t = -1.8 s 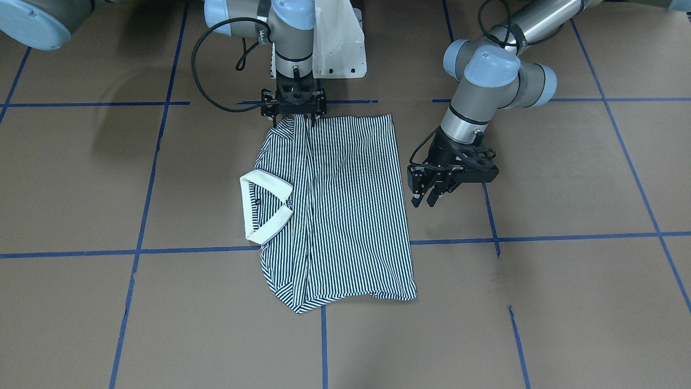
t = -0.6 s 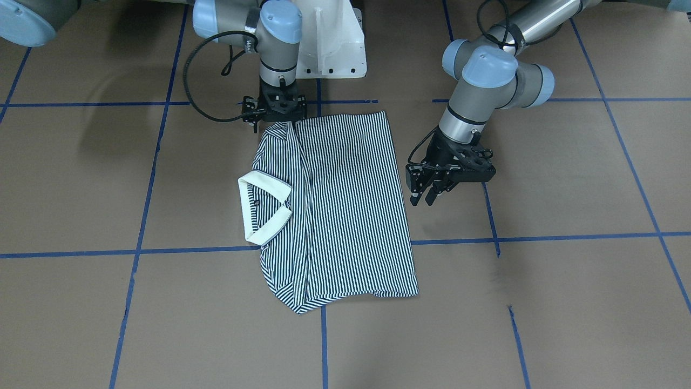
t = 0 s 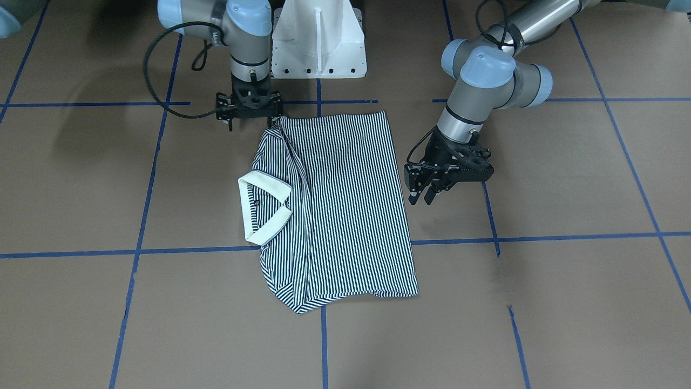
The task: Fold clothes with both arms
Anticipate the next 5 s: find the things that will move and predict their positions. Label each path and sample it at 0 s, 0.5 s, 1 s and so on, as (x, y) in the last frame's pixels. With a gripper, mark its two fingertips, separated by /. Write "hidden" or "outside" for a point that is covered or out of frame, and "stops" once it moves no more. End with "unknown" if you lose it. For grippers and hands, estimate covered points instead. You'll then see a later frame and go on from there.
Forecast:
robot's right gripper: (268, 130)/(232, 132) (276, 127)/(240, 131) (296, 142)/(261, 144) (295, 157)/(259, 159) (264, 167)/(227, 171) (256, 159)/(218, 160) (285, 139)/(253, 132) (288, 135)/(264, 127) (284, 135)/(270, 130) (278, 134)/(278, 134) (277, 133)/(277, 133)

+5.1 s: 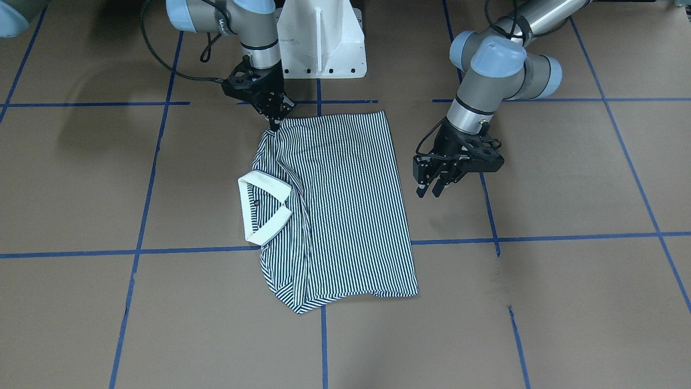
robot's left gripper: (434, 197)/(419, 197) (435, 197)/(420, 197) (435, 197)/(420, 197) (435, 196)/(420, 197) (435, 196)/(420, 197) (434, 196)/(420, 197) (434, 196)/(419, 197) (434, 196)/(419, 197) (434, 196)/(420, 197) (423, 182)/(408, 182) (392, 123)/(376, 125)
robot's right gripper: (276, 133)/(276, 133) (275, 136)/(275, 136) (270, 143)/(270, 143) (274, 145)/(266, 142) (281, 143)/(263, 137) (281, 142)/(263, 136) (280, 142)/(263, 136) (279, 142)/(264, 137) (274, 140)/(272, 139) (276, 133)/(274, 133) (273, 128)/(271, 128)

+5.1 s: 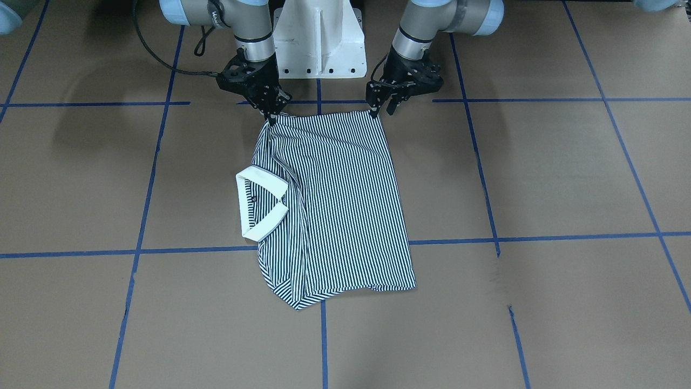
striped shirt with white collar: (328, 205) (328, 205) (328, 205) (328, 205) (328, 199) (326, 195) (323, 196) (319, 197) (316, 198) stops
robot's left gripper: (388, 115)/(372, 118) (382, 109)/(367, 112) (378, 112)/(364, 115) (378, 113)/(368, 115) (374, 110)/(374, 110) (372, 85)/(372, 85) (373, 86)/(373, 86) (385, 145)/(385, 145) (386, 202)/(384, 202) (408, 244)/(394, 245) (409, 202)/(399, 202)
robot's right gripper: (273, 128)/(271, 127) (273, 127)/(271, 127) (273, 128)/(271, 127) (273, 128)/(272, 127) (273, 127)/(272, 127) (270, 102)/(269, 102) (265, 88)/(263, 88) (262, 140)/(260, 139) (268, 213)/(266, 212) (268, 276)/(245, 265) (234, 240)/(201, 227)

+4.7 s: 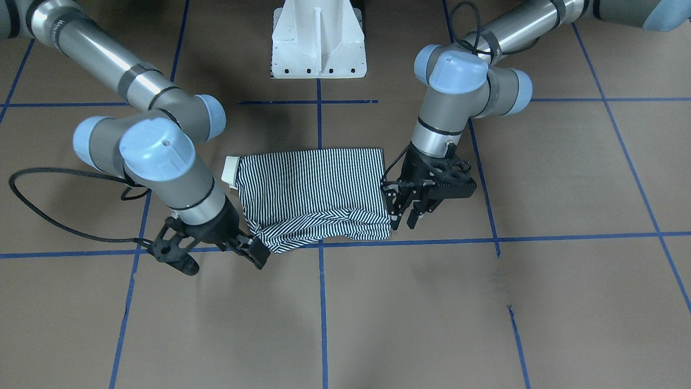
robot's left gripper: (410, 230)/(393, 231) (421, 190)/(420, 190) (517, 199)/(506, 196) (678, 210)/(648, 200) outside outside outside outside outside outside outside/(681, 141)
robot's right gripper: (262, 268)/(230, 252) (205, 230)/(170, 221) (106, 231)/(63, 231) outside outside outside outside outside outside outside outside

